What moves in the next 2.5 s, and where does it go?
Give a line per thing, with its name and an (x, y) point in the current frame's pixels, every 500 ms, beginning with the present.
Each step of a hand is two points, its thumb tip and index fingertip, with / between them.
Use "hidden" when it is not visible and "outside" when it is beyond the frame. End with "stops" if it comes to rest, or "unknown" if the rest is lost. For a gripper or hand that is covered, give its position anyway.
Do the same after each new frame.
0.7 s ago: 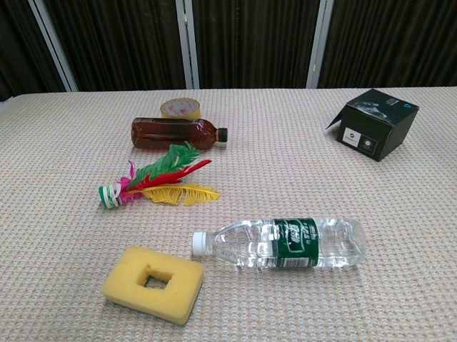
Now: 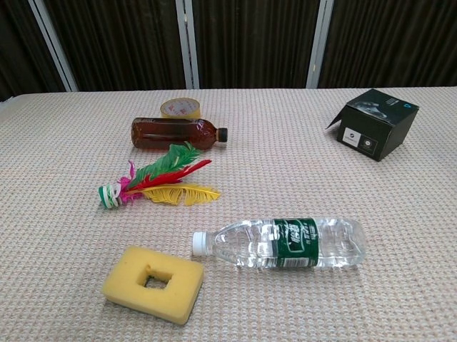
colorful feather shuttlecock: (159, 180) (159, 180) (159, 180) (159, 180) (158, 180) (134, 173)
robot hand: outside (80, 167)/(84, 143) (143, 183)/(149, 160) (170, 187)/(174, 165) (187, 182)/(183, 175) (156, 164)/(154, 141)

